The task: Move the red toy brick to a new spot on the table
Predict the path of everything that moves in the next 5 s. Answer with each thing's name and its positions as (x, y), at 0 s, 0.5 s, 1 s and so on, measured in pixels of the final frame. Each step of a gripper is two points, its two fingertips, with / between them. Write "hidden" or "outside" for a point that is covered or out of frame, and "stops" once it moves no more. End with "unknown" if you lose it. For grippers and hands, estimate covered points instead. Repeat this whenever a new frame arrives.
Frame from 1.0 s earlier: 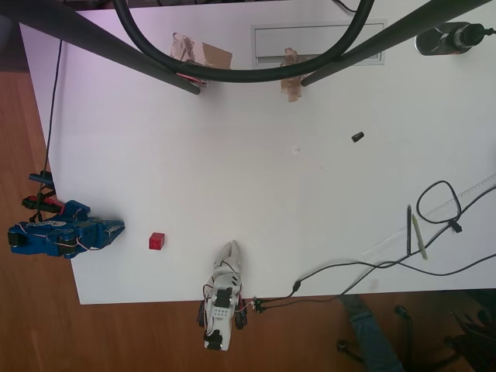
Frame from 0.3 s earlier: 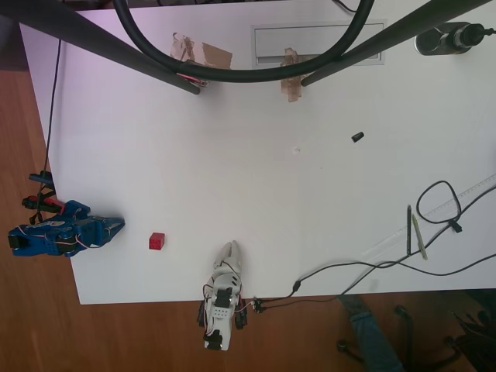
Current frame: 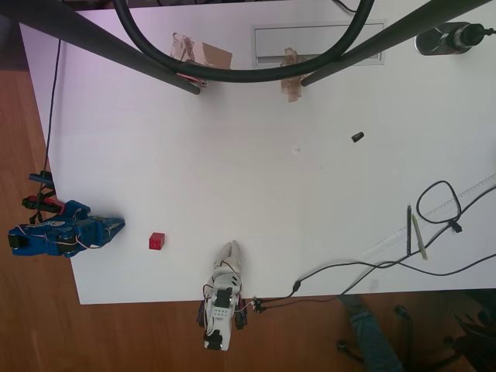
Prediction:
red toy brick: (157, 241) (157, 241) (157, 241) (157, 241) (157, 241) (157, 240) (157, 240) (162, 241) (174, 231) (193, 218) (205, 211)
gripper: (125, 222)/(125, 222) (127, 222)/(127, 222) (129, 224)/(129, 224) (154, 246)/(156, 235) (161, 254)/(163, 242) (153, 247)/(155, 237) (155, 244)/(157, 234) (161, 247)/(164, 240) (173, 240)/(174, 232) (197, 224)/(199, 217) (206, 215)/(209, 209)

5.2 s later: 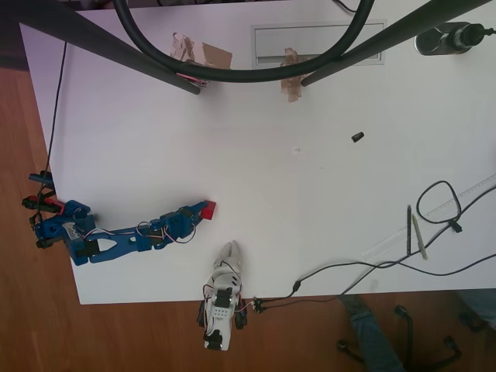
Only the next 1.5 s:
gripper: (209, 215)/(212, 209) (201, 229)/(207, 219) (128, 228)/(128, 228) (125, 227)/(125, 227)

